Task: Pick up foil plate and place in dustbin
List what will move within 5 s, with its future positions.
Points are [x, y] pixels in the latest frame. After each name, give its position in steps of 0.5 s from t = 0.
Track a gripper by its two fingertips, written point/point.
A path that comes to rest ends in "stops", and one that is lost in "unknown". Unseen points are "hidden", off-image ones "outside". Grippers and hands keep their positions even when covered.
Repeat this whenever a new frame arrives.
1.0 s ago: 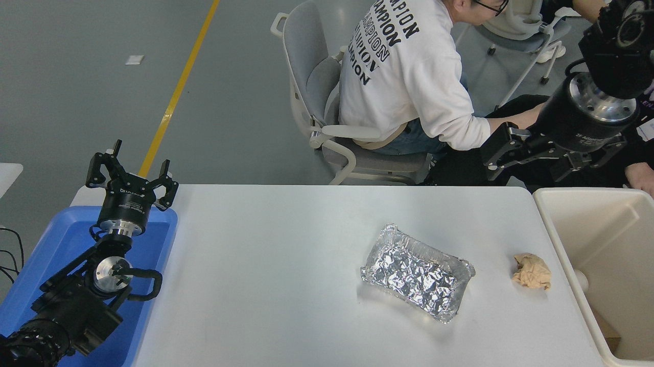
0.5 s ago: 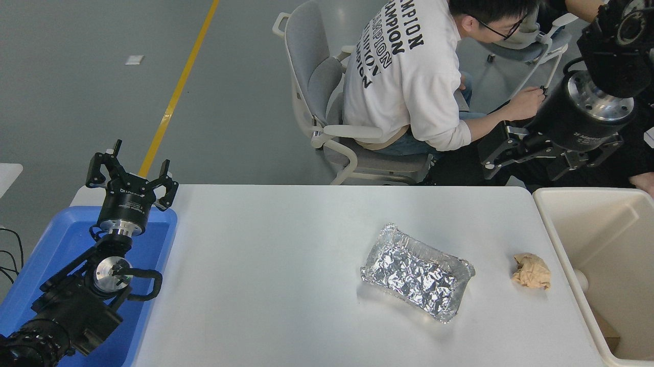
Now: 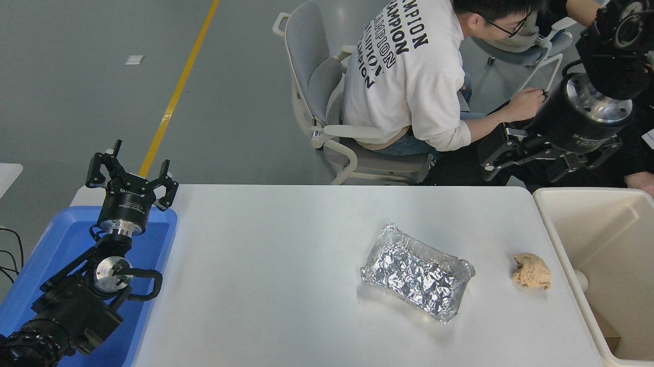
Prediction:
crinkled foil tray: [417, 273] [417, 273] [417, 273] [417, 273] [417, 273] [417, 274] [420, 276] [428, 254] [451, 172] [458, 117] [530, 102]
robot's right gripper: [491, 173]/[550, 175] [484, 197]/[541, 201] [462, 238]/[511, 249] [453, 271]/[495, 285] [447, 285]/[481, 302] [460, 300]/[461, 301] [458, 304]/[458, 304] [476, 278]/[476, 278] [511, 182]/[511, 182] [523, 134]/[523, 134] [586, 127]/[586, 127]

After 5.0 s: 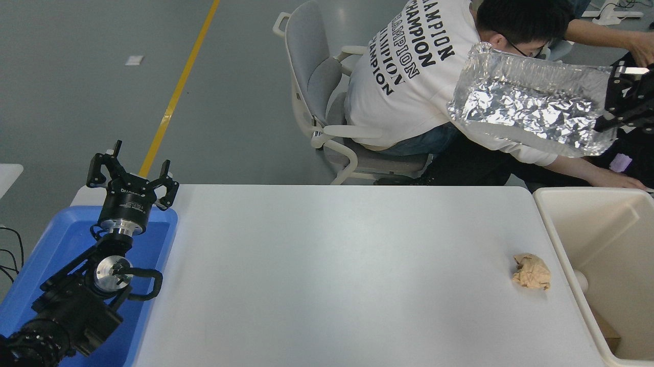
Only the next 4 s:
crinkled foil tray: [535, 101] [620, 165] [641, 219] [646, 236] [638, 254] [623, 268] hidden hidden hidden
robot's right gripper: [595, 127]/[595, 127] outside outside outside outside outside outside [609, 235]/outside [531, 190]/[588, 207]

